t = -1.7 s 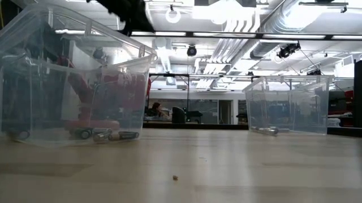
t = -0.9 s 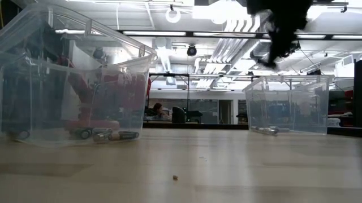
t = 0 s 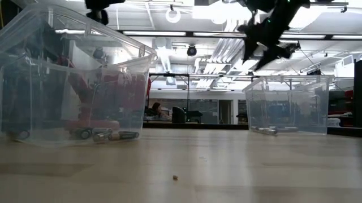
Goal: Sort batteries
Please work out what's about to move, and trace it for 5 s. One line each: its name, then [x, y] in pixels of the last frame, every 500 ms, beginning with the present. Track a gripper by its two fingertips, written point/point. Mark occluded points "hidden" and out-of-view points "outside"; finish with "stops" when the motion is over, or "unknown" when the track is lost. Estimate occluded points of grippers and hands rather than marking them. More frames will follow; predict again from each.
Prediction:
clear plastic bin: [71, 82] [70, 81] [65, 83] [81, 83] [105, 85] [117, 86] stops
clear plastic bin: [288, 104] [288, 104] [288, 104] [288, 104] [288, 104] [288, 104] [287, 103] [283, 100] [274, 96] [269, 95] [269, 95]
silver and black battery: [288, 129] [294, 129] [297, 129] [297, 129] [298, 129] [298, 129] [295, 130] [290, 130] [283, 132] stops
robot's left gripper: outside [92, 60]/[92, 60] [82, 94]/[82, 94] [117, 92]/[117, 92] [160, 95]/[160, 95] [148, 72]/[148, 72] outside outside outside outside outside
robot's right gripper: [245, 68]/[257, 73] [232, 57]/[239, 63] [198, 57]/[199, 60] [154, 73]/[154, 73] [161, 68]/[161, 68] [241, 64]/[241, 64] [271, 79]/[271, 79] [262, 87]/[262, 87] [231, 61]/[231, 61] [240, 42]/[240, 42] outside

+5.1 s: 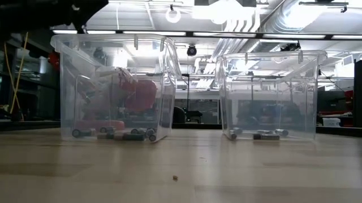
clear plastic bin: [269, 95] [269, 95] [269, 95] [269, 95] [269, 95] [269, 95] [269, 95] [250, 91] [242, 89] [246, 85] [254, 88]
silver and black battery: [282, 133] [282, 133] [282, 133] [282, 133] [282, 133] [282, 133] [282, 133] [271, 131] [268, 133] [271, 125] [263, 134]
robot's left gripper: outside [102, 23]/[102, 23] [102, 28]/[102, 28] [102, 28]/[102, 28] [100, 23]/[100, 23] [94, 49]/[94, 49] [93, 48]/[93, 48] stops
robot's right gripper: outside [266, 2]/[266, 2] [294, 25]/[294, 25] [286, 28]/[286, 28] [291, 51]/[291, 51] [277, 54]/[277, 54] [286, 89]/[286, 89] [272, 82]/[272, 82] [275, 76]/[275, 76] [268, 53]/[268, 53] [272, 52]/[272, 52]

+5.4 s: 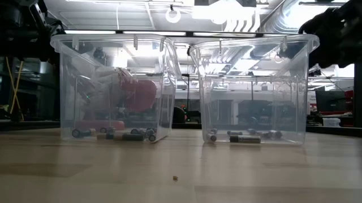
robot's right gripper: [279, 51]/[279, 51] [277, 64]/[277, 64] [287, 37]/[287, 37] [287, 28]/[287, 28] [286, 50]/[286, 50] stops

